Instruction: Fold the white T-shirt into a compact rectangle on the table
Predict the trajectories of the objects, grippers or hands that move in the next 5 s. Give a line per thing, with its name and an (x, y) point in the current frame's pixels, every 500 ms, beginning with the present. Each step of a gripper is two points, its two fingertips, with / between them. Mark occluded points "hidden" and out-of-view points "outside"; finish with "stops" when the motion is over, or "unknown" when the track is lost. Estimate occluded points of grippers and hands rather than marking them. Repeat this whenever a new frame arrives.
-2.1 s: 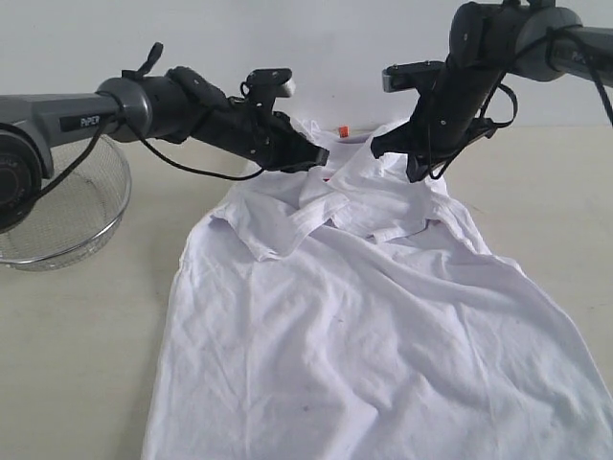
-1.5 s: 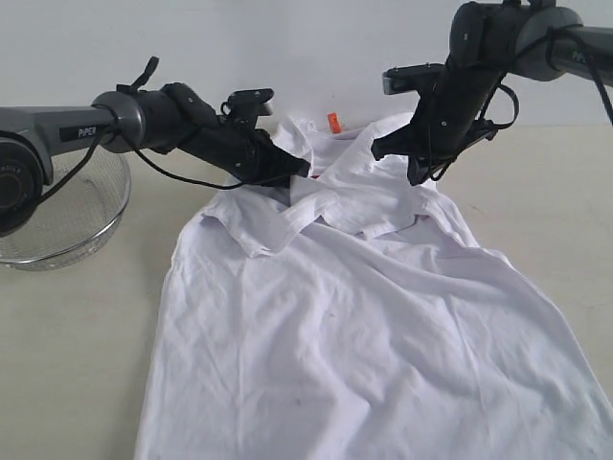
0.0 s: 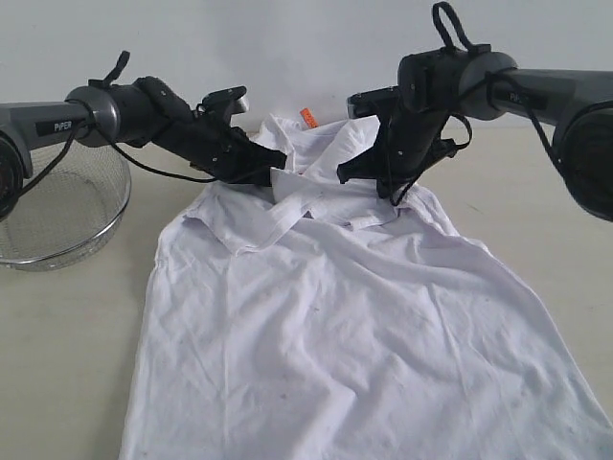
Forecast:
robot's left gripper: (270, 186)/(272, 186) (241, 184)/(243, 184) (218, 169)/(220, 169) (244, 134)/(246, 134) (239, 142)/(241, 142) (240, 144)/(242, 145) (239, 144)/(241, 144) (249, 164)/(251, 164) (246, 169)/(248, 169) (245, 170)/(247, 170) (240, 159)/(242, 159)
robot's right gripper: (389, 198)/(390, 198) (393, 199)/(394, 199) (403, 194)/(404, 193) (381, 194)/(382, 194) (308, 186)/(308, 186) (261, 196)/(293, 202) (259, 206)/(260, 206) (273, 210)/(274, 210) (298, 193)/(299, 193) (260, 196)/(306, 194) (282, 189)/(335, 174)

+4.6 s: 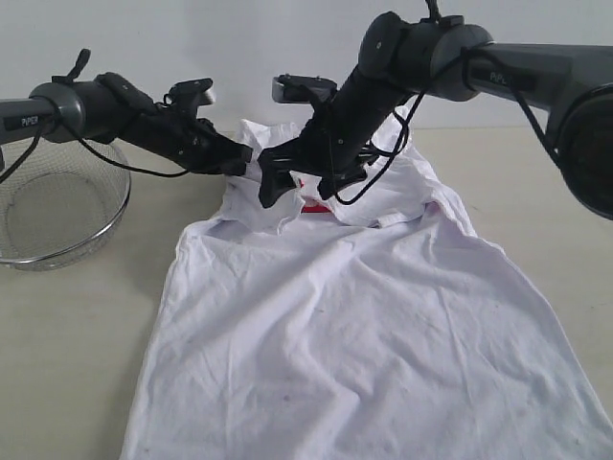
wire mesh basket: (50, 196) (50, 196) (50, 196) (50, 196) (37, 197) (25, 198) (20, 199) stops
robot's left gripper: (244, 170)/(246, 170) (242, 151)/(244, 151) (231, 182)/(232, 183) (221, 242)/(223, 242) (201, 240)/(203, 241) (194, 239)/(196, 240) stops
robot's right gripper: (261, 199)/(314, 194) (284, 191)/(335, 174) (344, 197)/(345, 196) (324, 200)/(324, 200) (297, 200)/(298, 199) (280, 188)/(281, 188) (286, 160)/(286, 160) (257, 177)/(290, 173) (261, 176)/(291, 175) (266, 180)/(285, 181) (276, 173)/(277, 173)

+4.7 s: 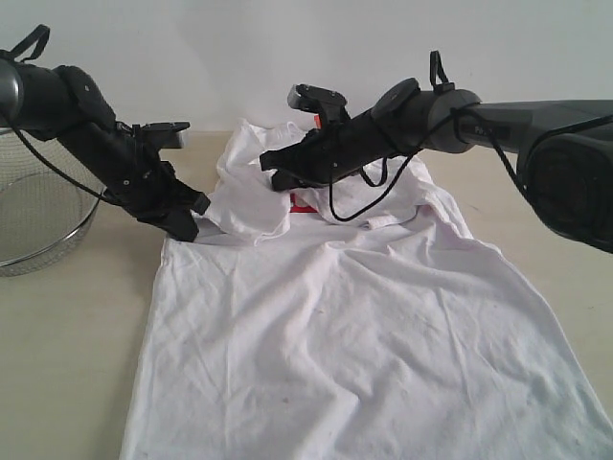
robot's left gripper: (194, 238)/(196, 239) (194, 238)/(196, 239) (194, 238)/(196, 239) (194, 238)/(196, 239) (193, 238)/(196, 238) (184, 188)/(187, 189) (162, 145)/(165, 146) (108, 228)/(111, 228) (76, 356)/(79, 355) (89, 438)/(133, 429) (100, 433)/(142, 423)
robot's right gripper: (273, 181)/(277, 181) (281, 159)/(281, 158) (301, 191)/(302, 191) (308, 198)/(316, 197) (299, 177)/(337, 171) (399, 158)/(414, 150) (471, 172)/(472, 171) (575, 285)/(576, 285) (585, 317)/(590, 316) (601, 417)/outside (582, 441)/outside

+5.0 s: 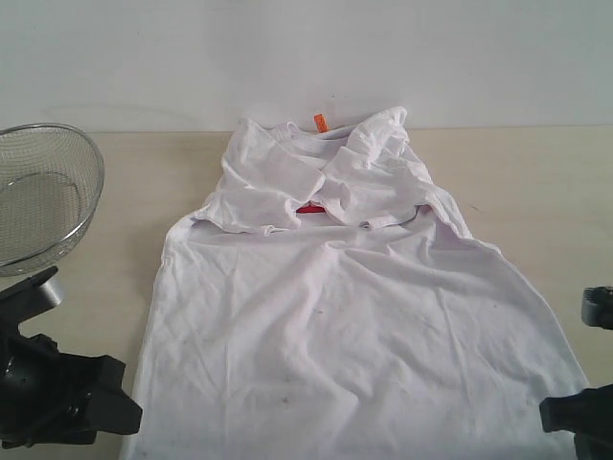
white T-shirt: (340, 321) (339, 321) (333, 312) (337, 318) (303, 281) (305, 253) (307, 229) (307, 216) stops
robot's left gripper: (100, 433)/(142, 423) (108, 424)/(149, 412) (109, 419)/(149, 407) (126, 403)/(130, 402) (139, 361)/(142, 360) (141, 362)/(145, 361) (141, 362)/(145, 361) (147, 367)/(150, 366) (146, 366)/(149, 366) (152, 325)/(155, 325) (189, 314)/(195, 319)
robot's right gripper: (582, 441)/outside (565, 454)/outside (532, 376)/(536, 377) (559, 425)/(561, 425) (489, 234)/(490, 234) (419, 140)/(420, 140) (378, 62)/(379, 62) (391, 97)/(391, 97) (372, 89)/(419, 102) (388, 96)/(391, 96) (395, 139)/(396, 139)

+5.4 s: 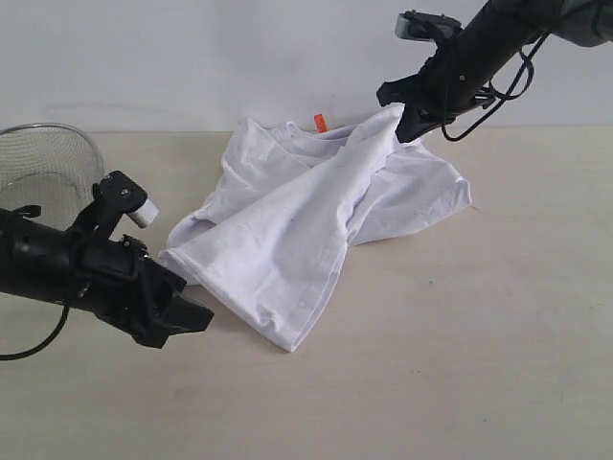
white T-shirt: (306, 212) (306, 212) (306, 212) (307, 212) (307, 212) (307, 212) (310, 203) (310, 193) (309, 183) (309, 177) (310, 177)
robot's left gripper: (186, 291)/(211, 322) (183, 286)/(192, 339) (187, 252)/(197, 304) (203, 261)/(206, 311) (221, 267)/(222, 310) (227, 273)/(228, 320) (225, 300)/(224, 304) (229, 166)/(230, 169) (215, 108)/(217, 111) (205, 92)/(208, 94) (204, 97)/(228, 116)
robot's right gripper: (399, 136)/(399, 136) (399, 133)/(400, 133) (399, 130)/(400, 130) (399, 129)/(400, 129) (400, 128)/(400, 128) (400, 127)/(400, 127) (400, 125)/(400, 125) (400, 128)/(401, 128) (417, 152)/(418, 152) stops

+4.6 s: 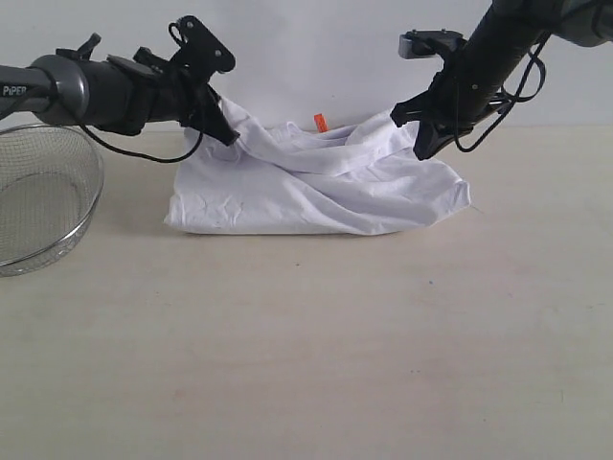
white T-shirt: (309, 175) (311, 177) (311, 178) (311, 178) (311, 178) (313, 179) (319, 178) (320, 178) (316, 182) (310, 192) (304, 201)
robot's left gripper: (212, 95)/(215, 97) (198, 94)/(232, 117) (167, 45)/(209, 69) (208, 109)/(211, 110) (244, 168)/(246, 169) (239, 219)/(242, 220) (227, 224)/(229, 224) (226, 223)/(228, 223) (224, 223)/(226, 224) (219, 236)/(221, 237) (213, 256)/(216, 257)
robot's right gripper: (418, 153)/(418, 153) (417, 154)/(418, 154) (418, 153)/(418, 153) (413, 158)/(414, 158) (401, 181)/(402, 181) (407, 198)/(407, 198) (440, 201)/(441, 201) (431, 172)/(432, 172) (408, 191)/(409, 190) (407, 209)/(408, 209) (391, 237)/(391, 237)

